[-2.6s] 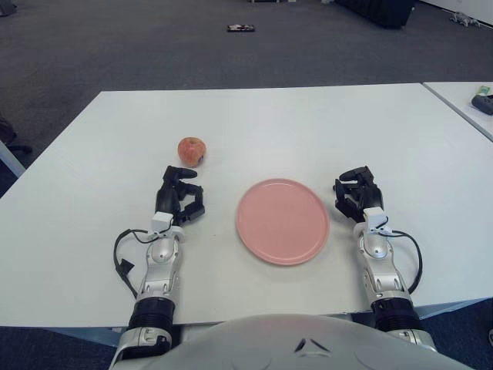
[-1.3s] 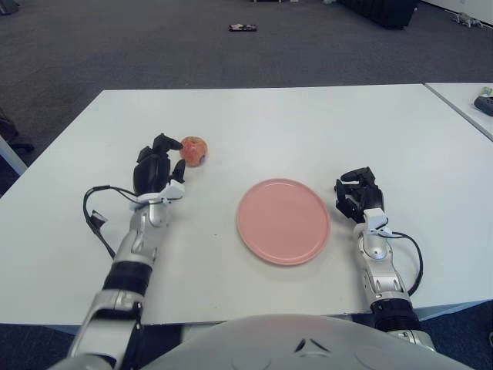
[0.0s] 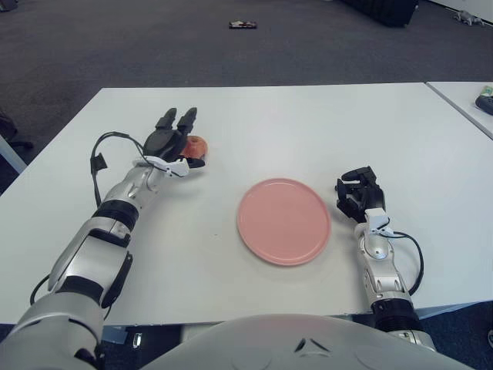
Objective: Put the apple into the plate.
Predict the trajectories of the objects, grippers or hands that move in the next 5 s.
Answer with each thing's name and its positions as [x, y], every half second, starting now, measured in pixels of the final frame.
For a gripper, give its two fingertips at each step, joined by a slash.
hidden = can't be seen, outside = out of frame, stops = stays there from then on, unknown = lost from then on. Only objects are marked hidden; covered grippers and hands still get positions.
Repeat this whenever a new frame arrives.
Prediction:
left gripper: [204, 163]/[195, 109] [205, 167]/[199, 114] [206, 171]/[204, 120] [207, 175]/[208, 126] [208, 170]/[203, 127] [208, 165]/[198, 127] [208, 161]/[196, 130] [206, 159]/[199, 138] [201, 162]/[201, 145] [198, 165]/[202, 148] [196, 166]/[202, 149]

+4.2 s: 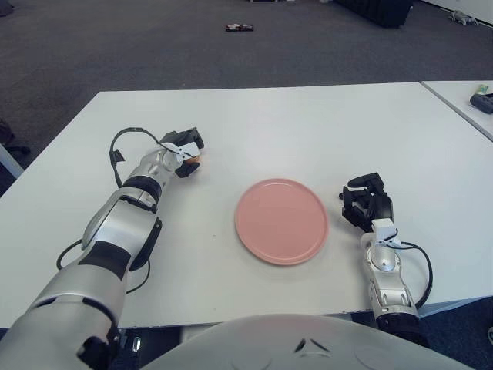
red apple: [186, 151] [185, 152] [185, 153] [185, 153] [190, 154] [211, 147] [236, 137] [255, 151] [262, 189] [267, 214] [273, 209]
left gripper: [199, 164]/[203, 147] [197, 165]/[202, 148] [196, 165]/[202, 149] [196, 165]/[202, 148] [201, 163]/[206, 146] [220, 155]/[224, 137] [243, 147]/[248, 126] [257, 166]/[268, 143] [257, 206]/[276, 193] [259, 232]/[282, 229] [265, 230]/[287, 232]

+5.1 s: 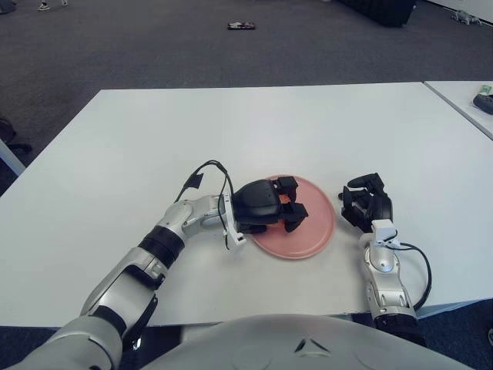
red apple: [274, 207] [277, 205] [275, 204] [275, 203] [275, 202] [277, 201] [289, 200] [294, 201] [290, 203] [287, 205] [286, 202]
left gripper: [267, 229]/[288, 230] [272, 224]/[290, 228] [269, 223]/[290, 224] [276, 222]/[298, 207] [283, 222]/[307, 191] [282, 214]/[303, 169] [249, 175]/[250, 126] [223, 151]/[212, 105] [206, 150]/[198, 118] [190, 149]/[184, 131] [191, 152]/[187, 142]

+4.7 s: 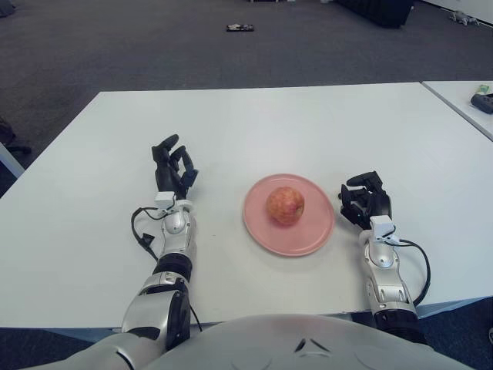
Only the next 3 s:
red apple: [285, 206] [286, 199] [286, 195] [284, 196] [283, 198] [278, 198] [276, 198]
left gripper: [183, 149]/[178, 136] [196, 154]/[192, 145] [206, 160]/[204, 153] [206, 165]/[204, 159] [206, 171]/[205, 165] [204, 173]/[204, 168] [202, 172]/[202, 168]

